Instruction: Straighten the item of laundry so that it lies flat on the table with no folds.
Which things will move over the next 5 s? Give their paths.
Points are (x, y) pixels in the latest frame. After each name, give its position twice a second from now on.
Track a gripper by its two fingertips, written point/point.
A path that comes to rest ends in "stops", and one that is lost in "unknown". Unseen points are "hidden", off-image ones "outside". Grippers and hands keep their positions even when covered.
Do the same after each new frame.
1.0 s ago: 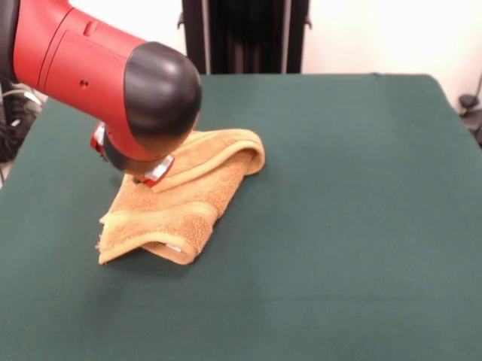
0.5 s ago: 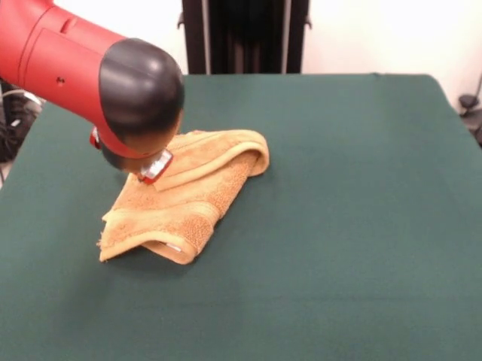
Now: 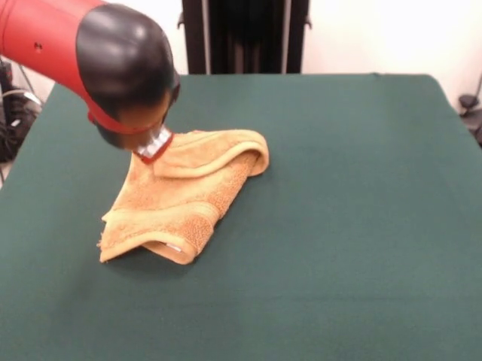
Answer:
gripper: (141, 157)/(119, 139) (140, 125)/(119, 106) (127, 125)/(127, 125) (111, 157)/(110, 156) (130, 179)/(108, 161) (144, 175)/(124, 158) (160, 175)/(139, 158) (188, 173)/(165, 155) (211, 175)/(187, 158) (199, 176)/(175, 158) (198, 181)/(175, 164)

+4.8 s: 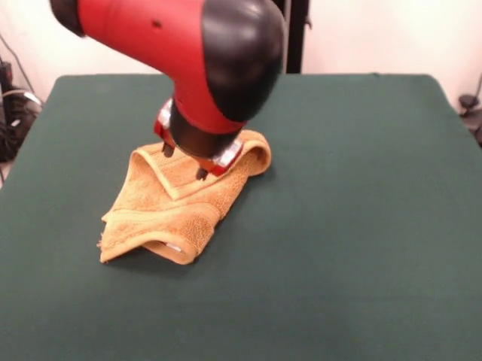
gripper: (194, 176)/(170, 159) (191, 185)/(168, 168) (176, 179)/(155, 162) (178, 174)/(157, 157) (184, 155)/(164, 137) (185, 144)/(165, 126) (194, 162)/(173, 143) (207, 169)/(186, 151) (194, 179)/(175, 161) (195, 194)/(176, 177) (193, 195)/(173, 177)

